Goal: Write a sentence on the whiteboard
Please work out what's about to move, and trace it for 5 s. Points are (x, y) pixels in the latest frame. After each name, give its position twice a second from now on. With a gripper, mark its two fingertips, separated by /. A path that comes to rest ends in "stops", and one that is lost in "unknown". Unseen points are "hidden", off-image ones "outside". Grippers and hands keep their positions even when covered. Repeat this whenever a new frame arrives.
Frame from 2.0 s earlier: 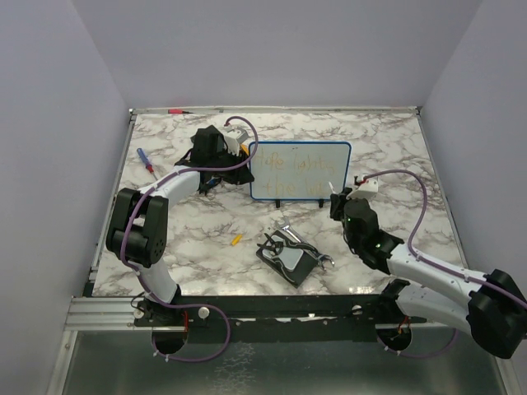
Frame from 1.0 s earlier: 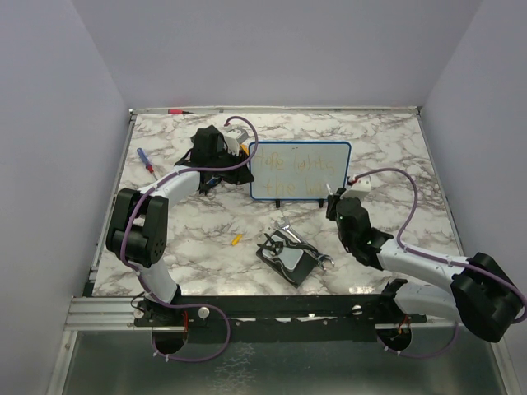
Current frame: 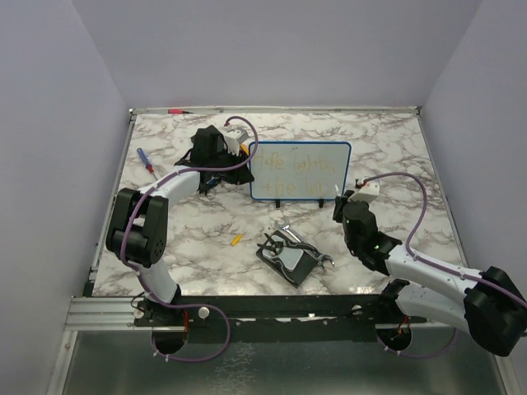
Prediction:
white marker pen: (339, 196) (341, 194) (336, 198) (331, 204) (339, 192) (346, 194) (344, 198) (343, 198) (343, 198) (343, 198) (348, 201)
robot's right gripper: (340, 197)/(341, 197) (342, 194)/(343, 194) (337, 198)/(338, 198) (329, 205)/(330, 205) (340, 191)/(342, 191) (346, 194)/(347, 194) (343, 198)/(345, 199) (343, 198)/(344, 199) (342, 198)/(343, 199) (342, 198)/(343, 198) (348, 202)/(349, 202)

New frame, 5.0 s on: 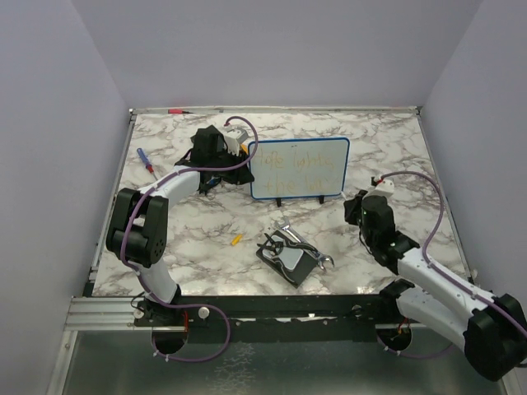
white marker pen: (348, 201) (354, 204) (357, 201) (355, 193) (352, 190) (352, 188) (352, 188) (352, 188) (350, 188) (336, 192) hidden
robot's left gripper: (250, 176)/(254, 178) (245, 172)/(259, 178) (233, 171)/(251, 179) (217, 199)/(237, 201) (229, 230)/(246, 232) (233, 240)/(244, 241) (234, 240)/(243, 242) (237, 241)/(240, 243) (237, 236)/(240, 237) (236, 209)/(238, 210) (251, 207)/(252, 208)
robot's right gripper: (348, 202)/(349, 202) (354, 204)/(355, 205) (356, 201)/(357, 201) (355, 194)/(357, 194) (354, 188)/(355, 189) (354, 189)/(355, 189) (354, 189)/(355, 189) (354, 189)/(355, 189) (354, 189)/(355, 189) (338, 193)/(338, 193) (320, 206)/(321, 205)

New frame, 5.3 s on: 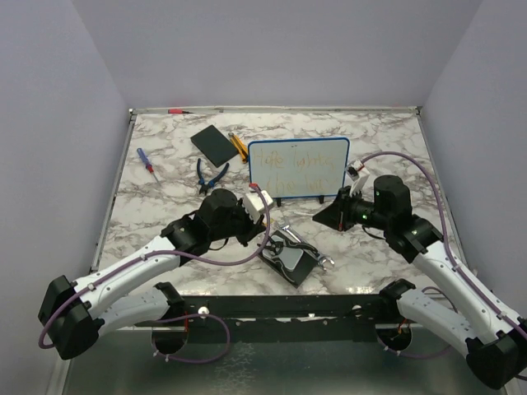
white marker pen: hidden hidden (306, 241) (306, 245) (305, 246) (304, 247) (304, 248) (302, 248) (300, 250) (296, 251) (289, 253)
yellow marker cap: (263, 227) (272, 241) (281, 254) (281, 256) (282, 257) (282, 257) (282, 257) (282, 257) (282, 257) (280, 258) (275, 259)
robot's left gripper: (265, 226)/(266, 228) (275, 250)/(276, 252) (278, 257)/(279, 259) (278, 258)/(278, 260) (278, 260)/(279, 261) (278, 260)/(279, 261) (278, 259)/(279, 261) (278, 259)/(279, 261) (278, 259)/(278, 261) (277, 259)/(277, 260) (271, 259)/(271, 261)
robot's right gripper: (315, 216)/(316, 216) (313, 228)/(313, 228) (311, 240)/(312, 240) (312, 244)/(313, 243) (312, 245)/(312, 245) (312, 246)/(312, 245) (311, 247)/(312, 246) (310, 248)/(310, 248) (307, 249)/(307, 249) (301, 250)/(301, 250) (292, 252)/(292, 252)

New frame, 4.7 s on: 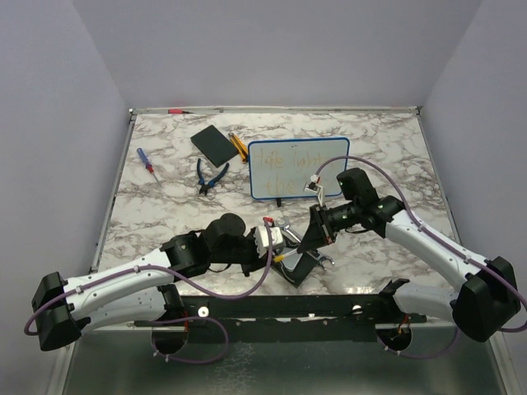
white marker pen: (293, 252) (286, 253) (280, 255) (277, 258) (276, 258) (279, 255) (285, 244) (292, 231) (292, 211) (283, 212) (282, 212)
yellow marker cap: (278, 258) (273, 259) (268, 262) (263, 264) (263, 265) (265, 260) (270, 245) (276, 227) (274, 204) (265, 207) (263, 207)
robot's left gripper: (275, 259)/(275, 261) (268, 260)/(269, 262) (263, 262)/(264, 264) (260, 265)/(260, 266) (258, 266)/(259, 268) (259, 264)/(260, 266) (263, 236)/(269, 249) (259, 211)/(276, 227) (258, 190)/(265, 192) (260, 192)/(261, 194) (263, 194)/(263, 195)
robot's right gripper: (298, 251)/(298, 251) (289, 253)/(289, 253) (282, 256)/(283, 256) (278, 259)/(278, 258) (276, 261)/(276, 261) (277, 259)/(278, 258) (288, 245)/(288, 245) (297, 230)/(298, 230) (299, 213)/(300, 212) (289, 214)/(289, 213) (287, 214)/(287, 213)

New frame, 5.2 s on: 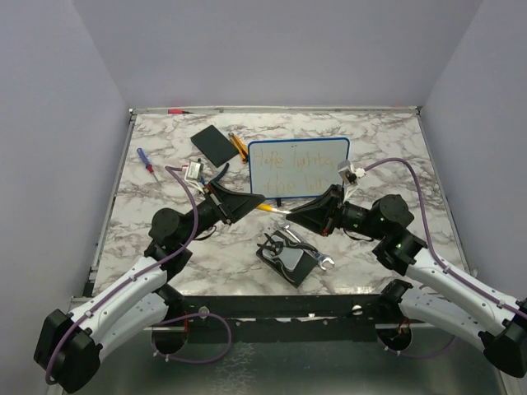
white marker pen: (282, 211) (283, 210) (283, 208) (279, 204) (276, 200) (274, 194) (271, 189) (285, 185) hidden hidden hidden
yellow marker cap: (263, 207) (265, 206) (265, 204) (262, 200) (259, 195) (256, 189) (253, 184) (268, 177) hidden hidden hidden
robot's left gripper: (263, 195)/(264, 195) (265, 196)/(265, 196) (266, 197)/(266, 197) (263, 193)/(263, 193) (260, 189)/(260, 189) (257, 182)/(258, 182) (255, 176)/(255, 177) (254, 185)/(270, 190) (216, 173)/(243, 176) (183, 185)/(214, 185) (178, 184)/(208, 183)
robot's right gripper: (287, 214)/(287, 213) (288, 212)/(288, 212) (288, 211)/(288, 211) (283, 207)/(283, 206) (280, 203)/(280, 202) (276, 197)/(276, 196) (273, 192)/(273, 191) (291, 188)/(292, 188) (331, 209)/(332, 210) (348, 223)/(349, 223) (344, 225)/(352, 229)

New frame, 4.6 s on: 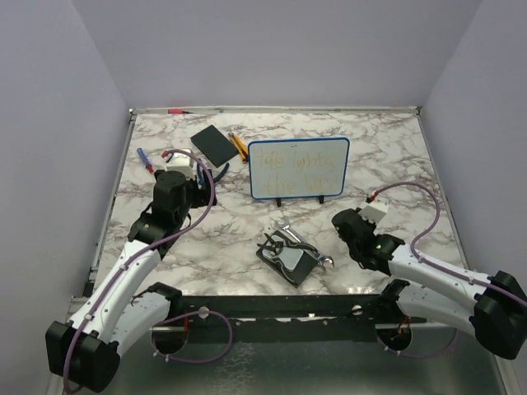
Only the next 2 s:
robot's left gripper: (182, 185)/(212, 185) (176, 184)/(206, 182) (168, 182)/(198, 178) (155, 178)/(187, 172) (137, 174)/(170, 163)
robot's right gripper: (348, 224)/(349, 224) (341, 222)/(353, 229) (339, 203)/(363, 212) (372, 183)/(396, 192) (383, 176)/(409, 183)

